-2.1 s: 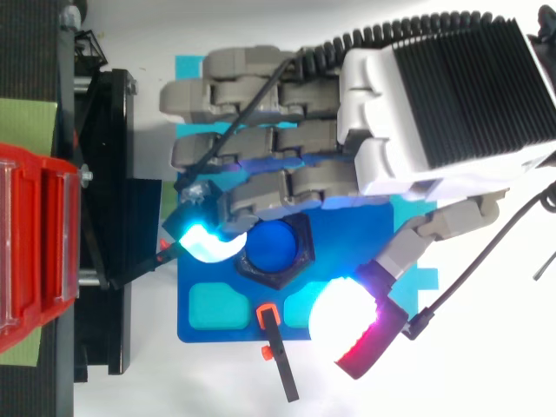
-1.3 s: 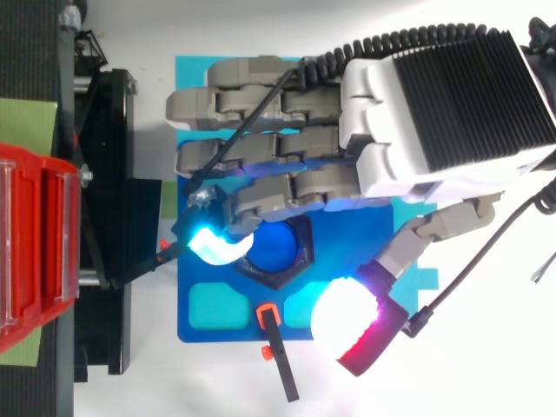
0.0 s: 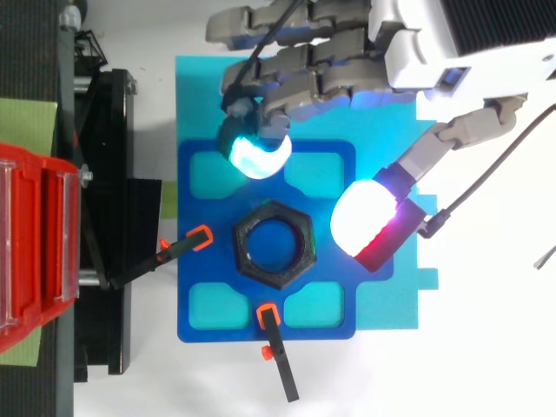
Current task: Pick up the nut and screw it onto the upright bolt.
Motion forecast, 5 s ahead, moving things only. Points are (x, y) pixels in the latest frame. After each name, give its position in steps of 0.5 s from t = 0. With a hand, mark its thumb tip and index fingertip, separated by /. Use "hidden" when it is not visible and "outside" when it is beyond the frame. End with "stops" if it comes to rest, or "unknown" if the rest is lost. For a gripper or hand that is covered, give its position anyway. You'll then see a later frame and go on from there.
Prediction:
five-fingered robot hand: (348, 238)/(259, 165) (349, 285)/(217, 205) (337, 347)/(208, 262) (336, 337)/(215, 255) (340, 294)/(226, 216) (341, 285)/(221, 205) (337, 313)/(205, 226) (340, 341)/(212, 263) (341, 332)/(216, 255) (341, 305)/(224, 228) (344, 269)/(243, 197)

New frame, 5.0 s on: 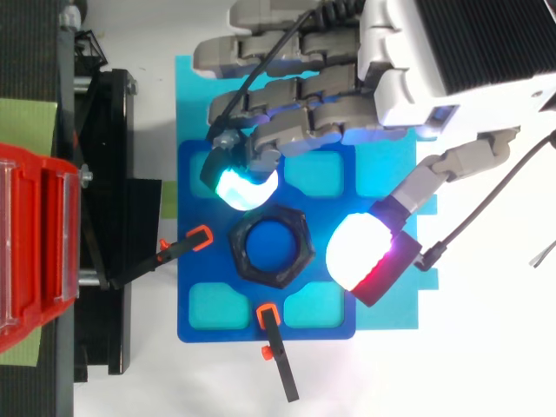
five-fingered robot hand: (344, 269)/(243, 197) (346, 256)/(281, 189) (346, 255)/(263, 189) (349, 294)/(223, 212) (345, 334)/(218, 249) (344, 336)/(224, 253) (346, 329)/(226, 249) (348, 323)/(228, 246) (351, 299)/(245, 224) (355, 262)/(273, 191) (362, 237)/(282, 167)

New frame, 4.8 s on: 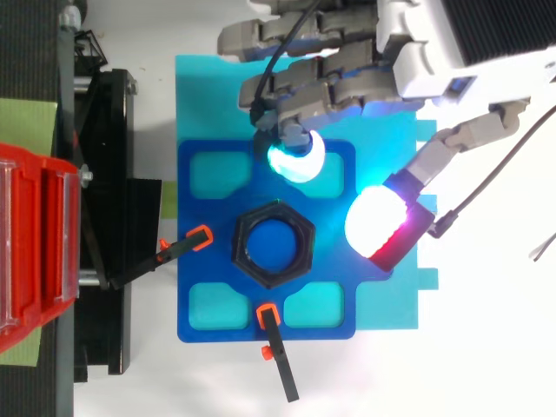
five-fingered robot hand: (361, 238)/(296, 169) (363, 235)/(260, 163) (358, 295)/(233, 220) (347, 313)/(221, 242) (347, 307)/(221, 239) (352, 271)/(235, 206) (351, 243)/(234, 177) (332, 160)/(222, 102) (308, 56)/(214, 12) (307, 103)/(214, 48) (289, 231)/(184, 149)

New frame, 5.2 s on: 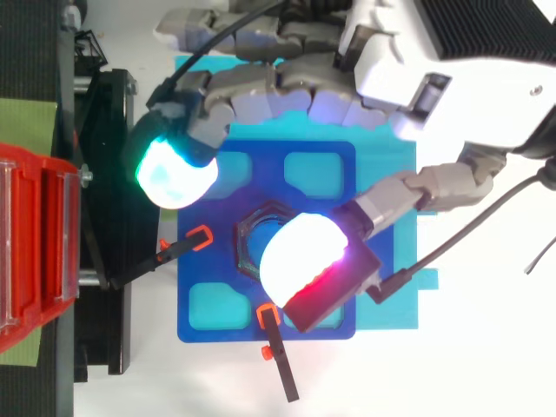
five-fingered robot hand: (281, 281)/(172, 189) (273, 304)/(174, 214) (264, 322)/(178, 235) (274, 335)/(196, 248) (279, 332)/(205, 245) (286, 315)/(217, 231) (290, 290)/(235, 214) (289, 284)/(245, 207) (287, 302)/(191, 193) (288, 339)/(146, 222) (302, 351)/(169, 254)

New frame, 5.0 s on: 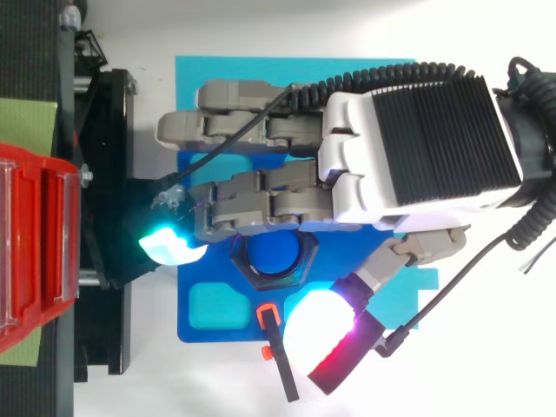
five-fingered robot hand: (302, 351)/(169, 254) (306, 338)/(184, 246) (307, 315)/(196, 222) (306, 310)/(214, 218) (305, 317)/(218, 222) (306, 312)/(224, 217) (313, 293)/(233, 199) (314, 316)/(223, 218) (314, 349)/(208, 248) (314, 383)/(192, 278) (319, 361)/(196, 258)

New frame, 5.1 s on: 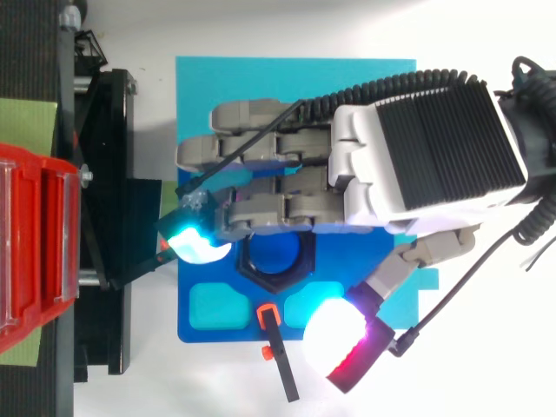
five-fingered robot hand: (320, 354)/(197, 252) (324, 321)/(220, 225) (326, 320)/(211, 220) (329, 319)/(202, 214) (331, 318)/(193, 208) (326, 347)/(181, 269) (327, 346)/(187, 276) (329, 338)/(199, 269) (331, 317)/(210, 249) (336, 279)/(227, 212) (345, 250)/(249, 183)

